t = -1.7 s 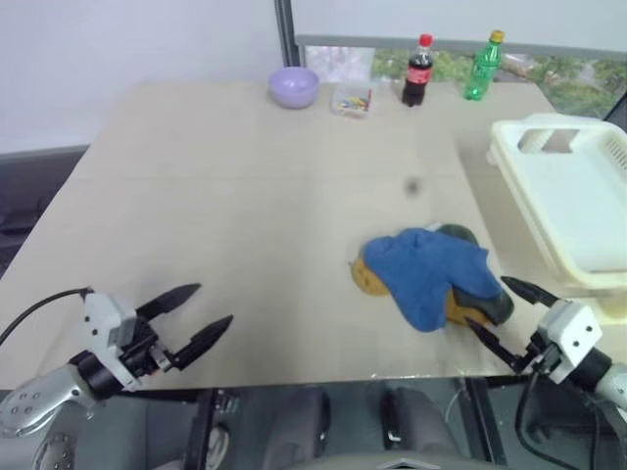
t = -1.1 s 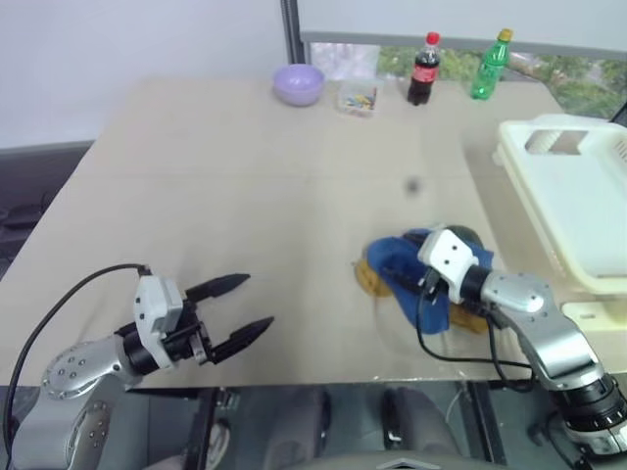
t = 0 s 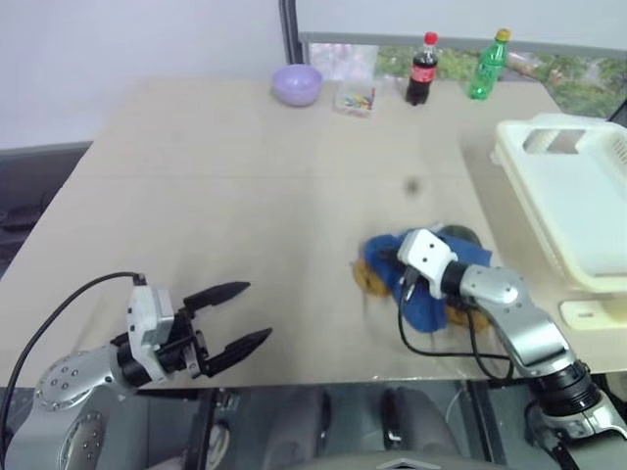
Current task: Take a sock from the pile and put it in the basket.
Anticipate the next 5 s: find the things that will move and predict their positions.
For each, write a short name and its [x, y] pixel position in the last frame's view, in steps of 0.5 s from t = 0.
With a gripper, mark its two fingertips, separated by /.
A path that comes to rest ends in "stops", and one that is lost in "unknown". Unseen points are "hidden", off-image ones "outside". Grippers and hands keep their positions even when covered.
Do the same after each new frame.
blue sock: [409, 279] [307, 265] [277, 276] [267, 282] [254, 287] [243, 289] [246, 288] [263, 291] [252, 290] stops
left gripper: [251, 284]/[272, 329] [228, 288]/[255, 324] [206, 263]/[242, 283] [234, 261]/[251, 270] [233, 269]/[241, 272] [211, 272]/[227, 282] [218, 283]/[225, 288] [232, 290]/[238, 292] [194, 263]/[229, 285] [255, 258]/[277, 296] [266, 250]/[289, 291]
right gripper: [378, 256]/[381, 251] [275, 247]/[278, 241] [275, 257]/[280, 226] [303, 263]/[306, 253] [300, 283]/[308, 255] [285, 294]/[295, 260] [292, 286]/[295, 275] [309, 285]/[311, 280] [316, 294]/[325, 260] [398, 262]/[416, 233] [414, 251]/[422, 240]

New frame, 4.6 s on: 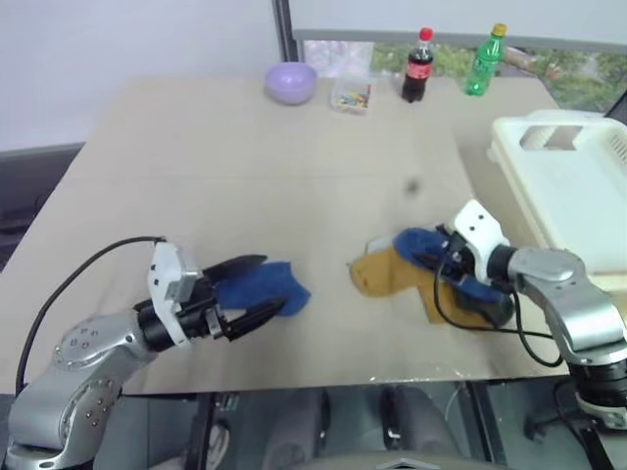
blue sock: [452, 260] [452, 261] [446, 258] [328, 234] [291, 245] [291, 243] [285, 243] [246, 267] [246, 282] [247, 291] [244, 291]
left gripper: [267, 257]/[287, 299] [265, 249]/[289, 289] [261, 249]/[284, 289] [229, 241]/[260, 270] [202, 241]/[241, 260] [223, 233]/[251, 243] [241, 236]/[244, 239] [193, 266]/[196, 269] [194, 278]/[197, 282] [184, 269]/[209, 288] [182, 292]/[211, 306]
right gripper: [414, 256]/[434, 227] [414, 250]/[419, 243] [407, 242]/[410, 236] [292, 217]/[295, 212] [274, 241]/[278, 213] [319, 245]/[325, 228] [314, 240]/[317, 234] [285, 262]/[289, 257] [292, 281]/[295, 276] [295, 302]/[311, 258] [287, 280]/[290, 275]

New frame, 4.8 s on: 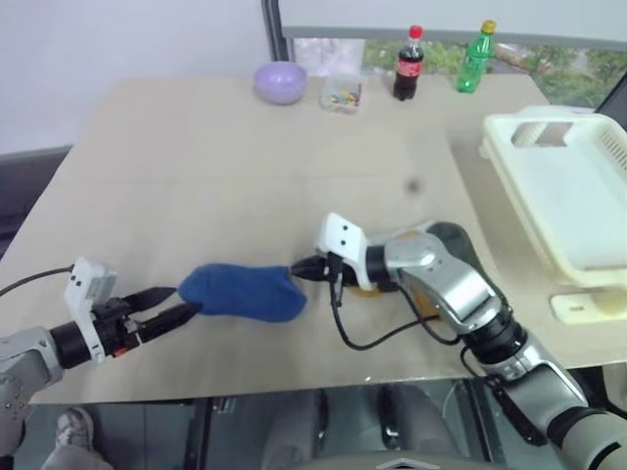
blue sock: [252, 290] [252, 290] [275, 282] [276, 281] [276, 279] [276, 277] [278, 270] [280, 267] [278, 267] [274, 266] [269, 267]
blue sock: [244, 291] [244, 291] [276, 274] [278, 273] [280, 271] [281, 270] [285, 265] [287, 264] [285, 263] [281, 261] [274, 261]
left gripper: [177, 289]/[203, 305] [188, 298]/[222, 308] [249, 270]/[273, 291] [261, 267]/[285, 290] [274, 263]/[296, 289] [286, 257]/[307, 283] [224, 271]/[249, 286] [202, 275]/[230, 286] [205, 272]/[233, 285] [203, 275]/[232, 288] [199, 280]/[229, 293]
right gripper: [290, 271]/[293, 266] [282, 293]/[285, 287] [288, 293]/[291, 287] [289, 294]/[292, 288] [291, 296]/[293, 289] [292, 297]/[294, 290] [291, 280]/[293, 274] [297, 273]/[300, 266] [299, 269]/[302, 259] [286, 265]/[289, 253] [269, 269]/[270, 253]

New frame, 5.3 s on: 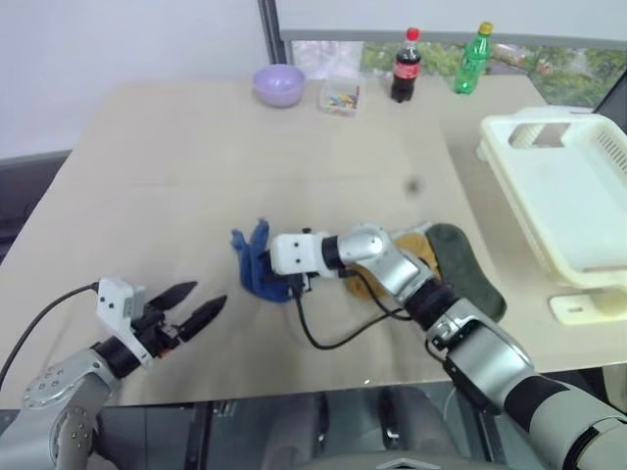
blue sock: [265, 270] [258, 272] [252, 275] [249, 275] [249, 275] [265, 274] [278, 274] [281, 274] [279, 274] [277, 276] [324, 241]
blue sock: [269, 264] [260, 269] [252, 272] [248, 273] [248, 273] [265, 271] [279, 270] [282, 270] [279, 271] [277, 273] [324, 238]
left gripper: [197, 282]/[227, 296] [194, 276]/[224, 289] [192, 265]/[220, 277] [189, 269]/[217, 282] [200, 267]/[231, 280] [232, 260]/[256, 277] [266, 260]/[284, 283] [275, 264]/[293, 291] [245, 269]/[265, 297] [210, 288]/[236, 314] [235, 258]/[261, 286]
right gripper: [262, 277]/[260, 256] [275, 275]/[271, 258] [293, 274]/[288, 255] [283, 267]/[283, 256] [274, 273]/[276, 267] [276, 277]/[278, 270] [289, 277]/[290, 270] [297, 272]/[303, 254] [289, 265]/[302, 226] [274, 289]/[279, 255] [322, 250]/[326, 237]

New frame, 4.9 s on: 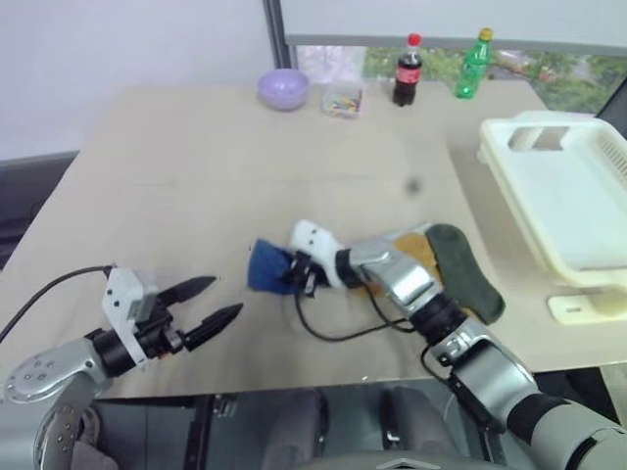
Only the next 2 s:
blue sock: [279, 269] [506, 129] hidden hidden [591, 184]
blue sock: [279, 266] [506, 126] hidden hidden [591, 181]
left gripper: [217, 277]/[243, 305] [310, 182]/[334, 211] [323, 181]/[348, 211] [332, 182]/[356, 215] [312, 198]/[337, 227]
right gripper: [279, 277]/[284, 262] [492, 144]/[496, 134] [529, 153]/[548, 145] [503, 159]/[539, 153] [456, 194]/[497, 182]

